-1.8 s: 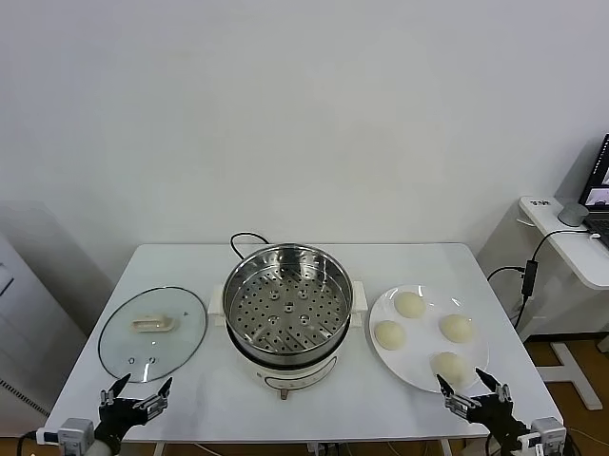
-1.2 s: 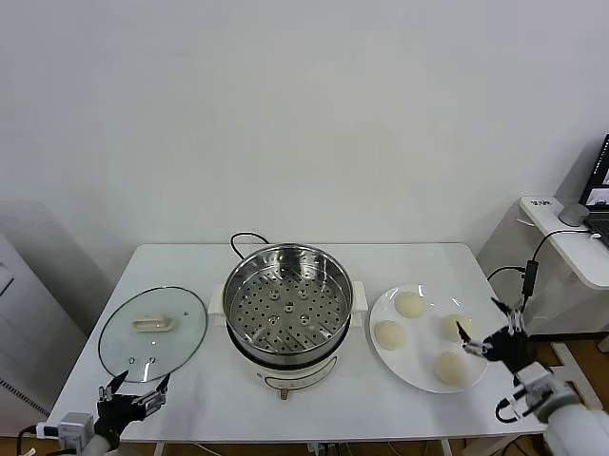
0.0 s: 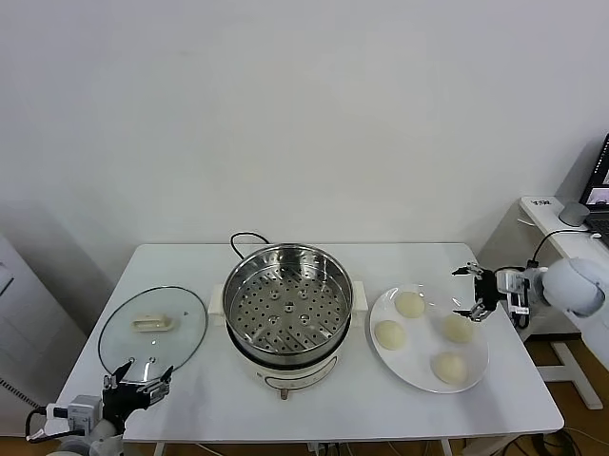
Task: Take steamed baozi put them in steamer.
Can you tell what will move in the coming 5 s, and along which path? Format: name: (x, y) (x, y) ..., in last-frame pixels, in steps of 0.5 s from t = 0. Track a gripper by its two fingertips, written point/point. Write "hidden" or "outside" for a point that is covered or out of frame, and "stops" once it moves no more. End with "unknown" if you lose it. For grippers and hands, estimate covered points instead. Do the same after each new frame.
white baozi: (410, 305) (410, 305) (410, 305) (410, 305) (409, 304) (403, 298) (370, 269) (338, 240) (309, 243) (291, 269) (292, 278)
robot's right gripper: (456, 276)/(457, 311) (439, 275)/(446, 309) (421, 280)/(430, 312) (412, 288)/(422, 318) (407, 293)/(415, 317) (411, 295)/(417, 313) (392, 254)/(402, 273) (335, 222)/(353, 238) (293, 242)/(315, 250) (282, 269)/(304, 274) (282, 281)/(305, 285)

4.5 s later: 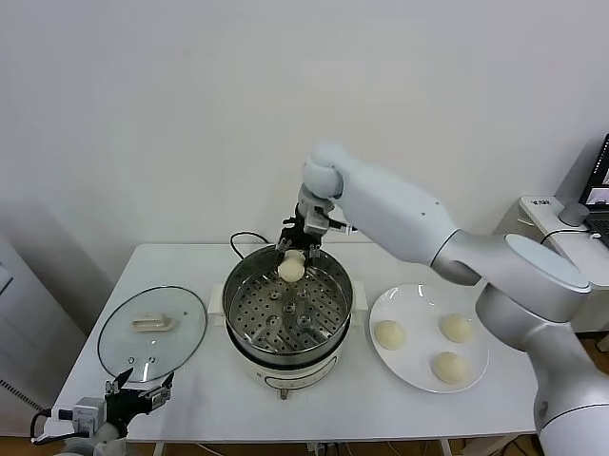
white baozi: (389, 334) (389, 334) (389, 334) (389, 334) (389, 334) (389, 334) (389, 334) (389, 334) (389, 334) (386, 296) (371, 261)
robot's right gripper: (282, 269)/(304, 274) (282, 281)/(305, 285) (277, 275)/(311, 282) (312, 251)/(347, 264) (370, 257)/(396, 285) (390, 290)/(406, 322) (391, 313)/(403, 344) (390, 321)/(398, 348) (391, 328)/(396, 345) (405, 294)/(412, 312) (371, 246)/(375, 265)

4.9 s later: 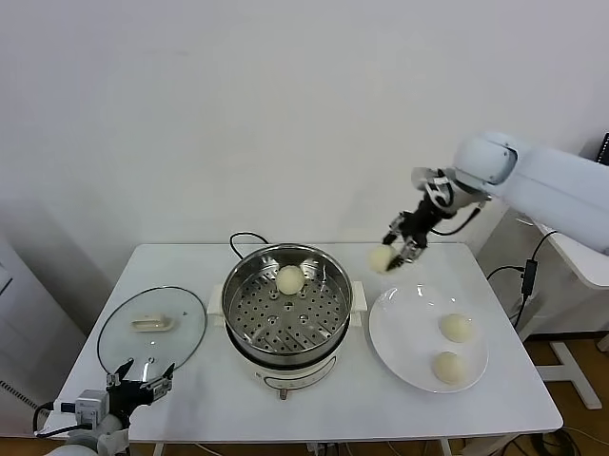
white baozi: (383, 259) (323, 268) (272, 279) (263, 298) (258, 305) stops
robot's right gripper: (383, 252)/(388, 271) (314, 247)/(316, 265) (277, 276)/(278, 295) (268, 291)/(269, 310) (266, 290)/(266, 317) (297, 262)/(301, 295) (387, 264)/(397, 298) (430, 303)/(445, 337) (443, 335)/(460, 369) (445, 346)/(463, 380) (447, 359)/(459, 382)

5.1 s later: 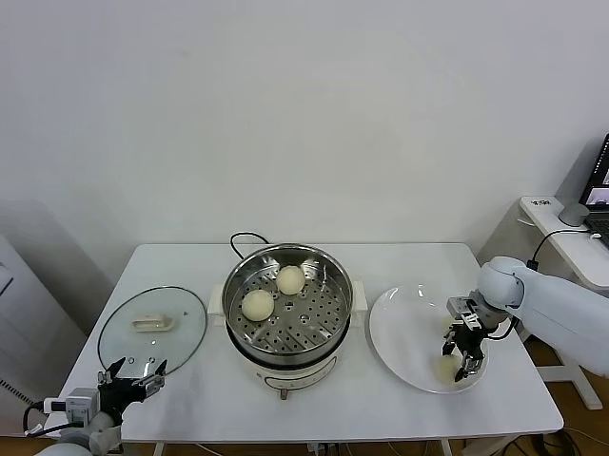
white baozi: (449, 368) (440, 331) (388, 326) (337, 322) (285, 317) (282, 335) stops
robot's right gripper: (448, 360)/(458, 381) (437, 327)/(446, 346) (361, 249)/(374, 267) (291, 272)/(312, 284) (276, 314)/(299, 318) (271, 337)/(299, 337) (277, 304)/(316, 306) (356, 242)/(387, 264) (432, 259)/(455, 288) (450, 291)/(470, 320) (449, 309)/(467, 339)

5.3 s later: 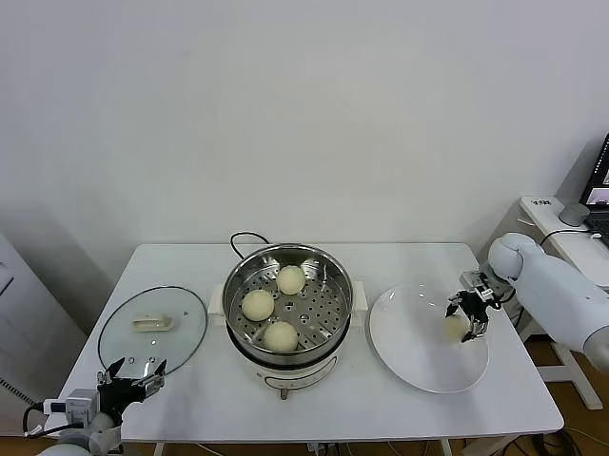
white baozi: (457, 328) (431, 304) (406, 281) (381, 257) (336, 271) (322, 292) (320, 306) stops
robot's left gripper: (123, 362)/(163, 362) (125, 362)/(164, 363) (124, 360)/(164, 361) (122, 361)/(162, 362) (121, 360)/(161, 361) (120, 361)/(160, 362) (120, 362)/(160, 363) (120, 360)/(160, 360) (117, 350)/(157, 350) (116, 339)/(157, 340) (106, 331)/(145, 343)
robot's right gripper: (451, 318)/(466, 343) (458, 321)/(465, 334) (437, 284)/(443, 298) (385, 254)/(389, 268) (340, 264)/(342, 279) (326, 286)/(328, 301) (322, 294)/(324, 319) (326, 270)/(324, 304) (345, 212)/(328, 239) (398, 200)/(370, 215) (446, 240)/(413, 244)

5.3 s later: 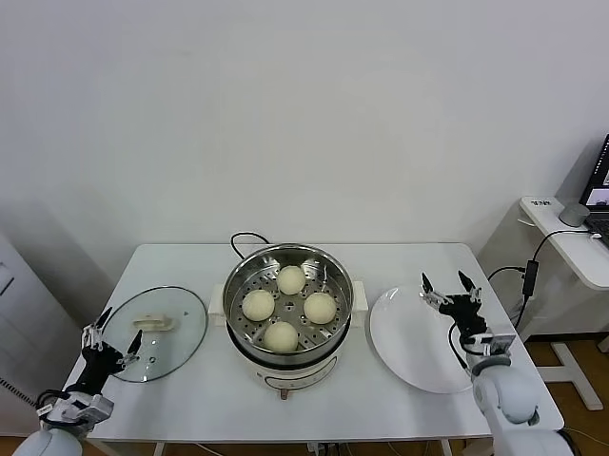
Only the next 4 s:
glass lid with cream handle: (153, 333) (153, 333) (153, 333) (153, 333) (154, 331) (151, 303) (148, 274) (171, 267) (210, 272)
robot's left gripper: (106, 315)/(139, 335) (128, 304)/(143, 328) (140, 302)/(146, 325) (148, 301)/(151, 321) (154, 305)/(155, 312) (135, 289)/(135, 291) (122, 254)/(123, 255) (166, 235)/(167, 237) (203, 241)/(203, 243)
robot's right gripper: (462, 269)/(428, 270) (467, 292)/(432, 290) (467, 300)/(432, 298) (467, 304)/(433, 301) (470, 305)/(435, 302) (470, 302)/(435, 300) (474, 300)/(439, 297) stops

